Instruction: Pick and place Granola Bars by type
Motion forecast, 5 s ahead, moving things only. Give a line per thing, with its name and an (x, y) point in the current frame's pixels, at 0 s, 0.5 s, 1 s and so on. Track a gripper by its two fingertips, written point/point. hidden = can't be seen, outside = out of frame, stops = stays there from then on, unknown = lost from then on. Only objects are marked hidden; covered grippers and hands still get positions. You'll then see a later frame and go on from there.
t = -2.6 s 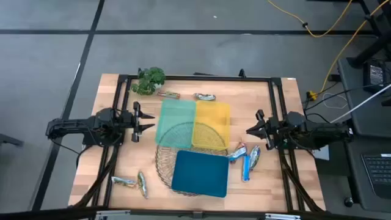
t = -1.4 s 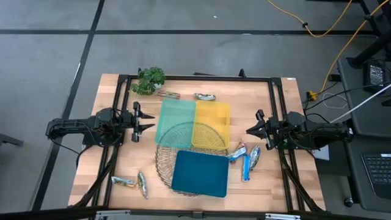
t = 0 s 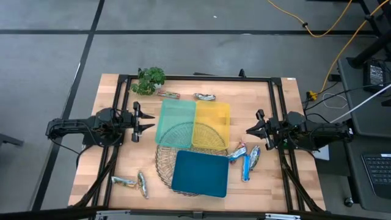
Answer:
robot's right gripper: (247, 132)/(247, 131) (247, 132)/(247, 131) (248, 131)/(248, 130) (252, 126)/(252, 125) (254, 124)/(254, 124) (257, 134)/(258, 133) (265, 141)/(266, 140) (261, 151)/(268, 148) (253, 161)/(262, 159) (250, 156)/(258, 155) (252, 156)/(255, 155)

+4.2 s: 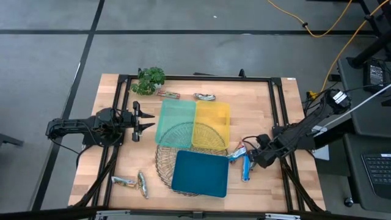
silver and blue granola bar: (255, 158) (253, 159) (252, 160) (253, 158) (256, 141) (254, 130) (247, 124) (225, 130) (209, 140) hidden hidden
robot's right gripper: (254, 158)/(262, 157) (251, 156)/(257, 155) (252, 157)/(254, 157) (254, 155)/(257, 154) (255, 139)/(257, 138) (256, 124)/(258, 122) (244, 122)/(244, 119) (223, 128)/(222, 125) (207, 138)/(207, 135) (201, 151)/(201, 148) (205, 166)/(204, 164)

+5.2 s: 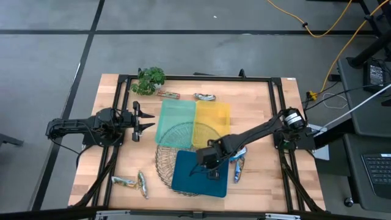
robot's right gripper: (207, 167)/(208, 164) (209, 166)/(209, 164) (208, 167)/(209, 163) (210, 168)/(210, 163) (212, 163)/(214, 158) (229, 165)/(231, 159) (235, 174)/(238, 169) (245, 182)/(250, 178) (242, 184)/(248, 178) (233, 182)/(242, 176) (235, 179)/(242, 173)

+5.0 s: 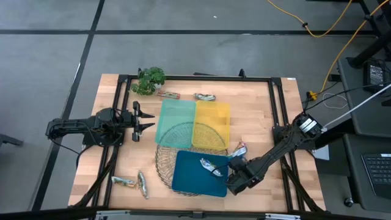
blue granola bar: hidden hidden hidden hidden (248, 161) (228, 149) (210, 138) (202, 141) hidden hidden hidden
robot's right gripper: (235, 179)/(242, 173) (235, 179)/(240, 175) (239, 182)/(242, 179) (249, 179)/(252, 176) (248, 166)/(251, 162) (232, 159)/(233, 154) (211, 145)/(211, 141) (200, 158)/(200, 154) (200, 175)/(200, 171) (201, 180)/(200, 175) (200, 179)/(200, 174)

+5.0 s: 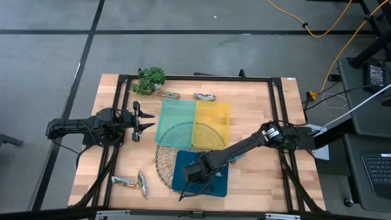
robot's right gripper: (200, 179)/(200, 174) (200, 179)/(200, 175) (201, 181)/(201, 175) (207, 175)/(209, 165) (224, 161)/(225, 152) (240, 154)/(241, 145) (246, 162)/(246, 154) (241, 158)/(241, 150) (238, 156)/(238, 146) (240, 160)/(240, 150) (243, 163)/(242, 155)

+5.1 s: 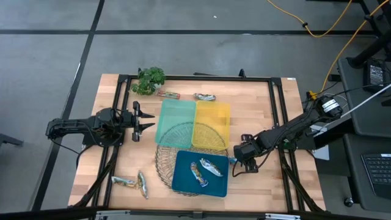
light blue granola bar: (239, 158) (239, 158) (239, 157) (236, 155) (227, 143) (219, 123) (216, 111) (211, 109) (208, 109) (207, 108) (210, 111)
robot's right gripper: (243, 163)/(242, 155) (243, 160)/(243, 158) (244, 160)/(244, 158) (243, 156)/(243, 155) (231, 145)/(230, 143) (224, 121)/(224, 119) (220, 111)/(221, 109) (215, 110)/(215, 109) (211, 109)/(211, 108) (210, 108)/(210, 107) (212, 111)/(213, 110)

